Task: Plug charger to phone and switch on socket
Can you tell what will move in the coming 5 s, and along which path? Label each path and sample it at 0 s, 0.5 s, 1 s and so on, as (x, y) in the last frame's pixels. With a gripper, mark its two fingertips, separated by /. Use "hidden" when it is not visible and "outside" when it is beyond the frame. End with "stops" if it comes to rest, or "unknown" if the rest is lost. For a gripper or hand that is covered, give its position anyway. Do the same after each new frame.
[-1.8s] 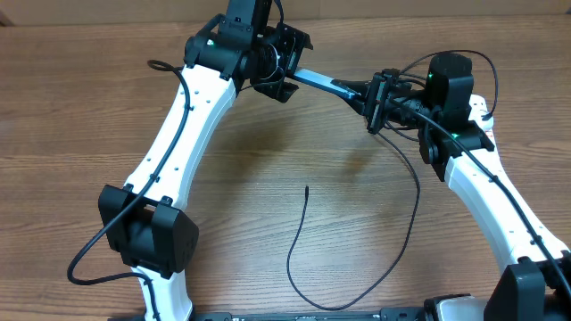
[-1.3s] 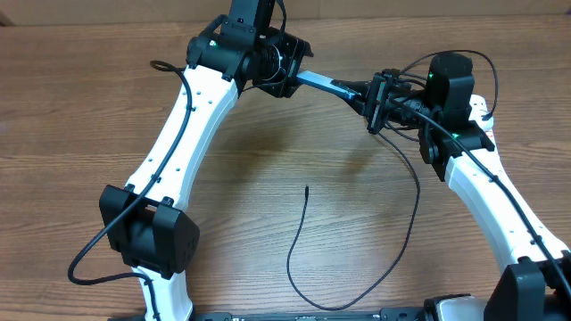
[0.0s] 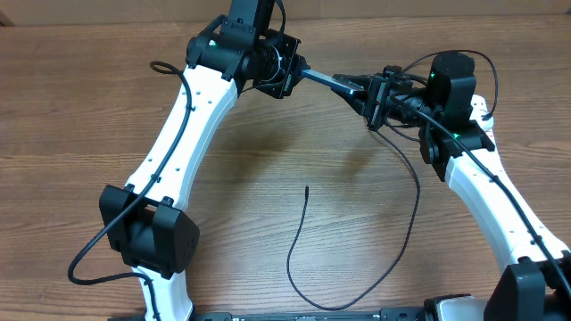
Galaxy S24+ smartphone: (328, 82) (303, 83) (278, 83) (258, 85) (246, 89) (232, 89) (221, 83) stops
robot's left gripper: (306, 71)/(306, 69) (309, 74)/(309, 73) (262, 72)/(262, 71) (235, 72)/(235, 72) (239, 75)/(240, 75) (237, 57)/(237, 57) (226, 52)/(226, 51) stops
robot's right gripper: (334, 80)/(333, 87) (339, 56)/(328, 106) (337, 65)/(331, 113) (336, 111)/(352, 146) (352, 147)/(383, 172) (309, 173)/(348, 185) (296, 199)/(335, 205) (302, 209)/(334, 212) (298, 209)/(328, 210) (293, 203)/(315, 203) (295, 202)/(310, 202)

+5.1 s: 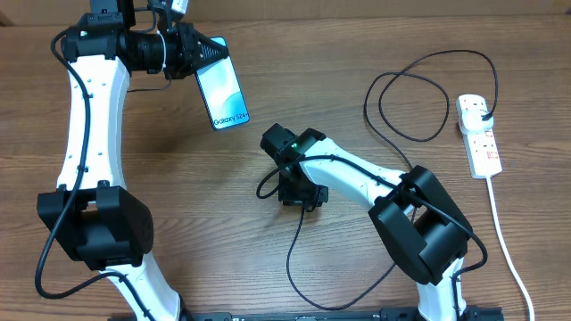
Galaxy S24+ smartphone: (221, 84) (220, 84) (220, 84) (220, 76) (208, 57) (205, 50) (203, 43) (201, 33) (213, 33) stops
black charger cable: (403, 157) (403, 157) (403, 157) (400, 153) (389, 142) (386, 139) (384, 137) stops
robot's left gripper: (226, 52)/(226, 52) (225, 53)/(226, 52) (225, 53)/(225, 53) (225, 44)/(225, 43) (210, 17)/(210, 17) (209, 13)/(209, 13) (203, 2)/(203, 2) outside outside outside outside
robot's right gripper: (296, 202)/(310, 202) (299, 202)/(305, 202) (301, 202)/(302, 202) (310, 185)/(310, 186) (267, 128)/(267, 128) (255, 131)/(255, 131) (247, 113)/(247, 113) (245, 109)/(245, 109) (243, 102)/(243, 102) stops

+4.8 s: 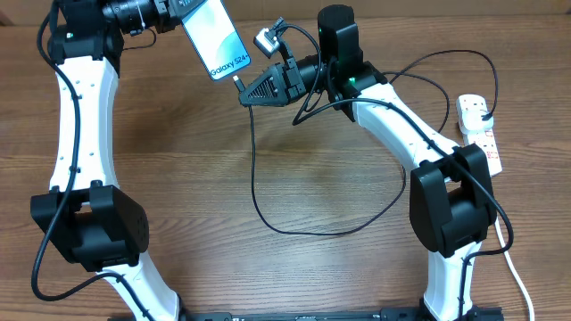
Galaxy S24+ smartphone: (212, 32) (212, 33) (212, 33) (213, 34) (216, 35) (215, 34) (214, 32) (214, 30) (214, 28) (210, 31) (202, 24)
robot's right gripper: (242, 100)/(242, 100) (242, 99)/(242, 99) (242, 99)/(242, 99) (242, 99)/(242, 99) (242, 100)/(242, 100) (242, 99)/(242, 99) (241, 96)/(241, 96) (239, 92)/(239, 92) (239, 90)/(239, 90) (237, 81)/(237, 81) (236, 78)/(236, 78)

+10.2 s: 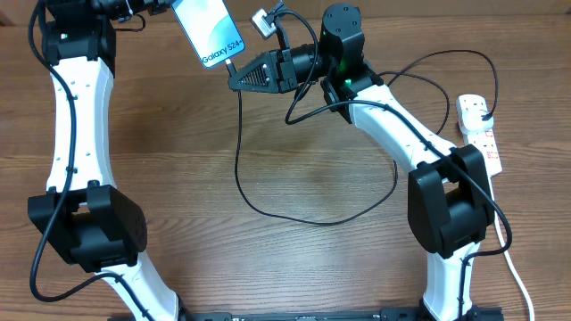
Galaxy S24+ smartphone: (205, 20) (209, 21) (211, 26) (215, 29) (204, 35) (210, 40) (265, 103) (282, 141) (284, 148) stops
black charger cable: (377, 132) (377, 132) (377, 132) (377, 132) (377, 132) (377, 134) (386, 150) (392, 158) stops
robot's left gripper: outside outside outside outside outside outside (276, 78)/(277, 78) (290, 123)/(291, 123) (290, 128)/(291, 128) (288, 131)/(291, 129) (287, 133)/(293, 129)
robot's right gripper: (231, 82)/(231, 82) (232, 82)/(232, 82) (232, 87)/(232, 87) (233, 86)/(231, 84) (243, 80)/(243, 84) (285, 92)/(302, 108) (307, 100)/(337, 112) (320, 100)/(352, 113) stops

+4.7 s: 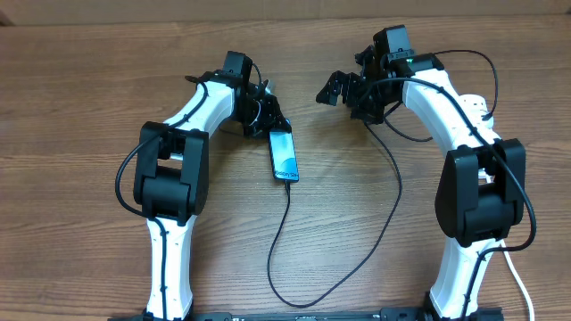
robot's left gripper: (287, 132)/(291, 129) (287, 134)/(293, 129) (284, 136)/(292, 131) (278, 141)/(286, 136) (271, 147)/(283, 140) (269, 147)/(283, 140) (238, 157)/(274, 143) (185, 109)/(237, 99) stops
robot's right gripper: (320, 100)/(352, 113) (320, 100)/(352, 113) (320, 100)/(352, 113) (320, 100)/(352, 113) (320, 100)/(352, 113) (320, 100)/(352, 113) (320, 100)/(352, 113) (320, 100)/(352, 113) (320, 100)/(352, 113) (326, 103)/(357, 119) (420, 68)/(460, 89)

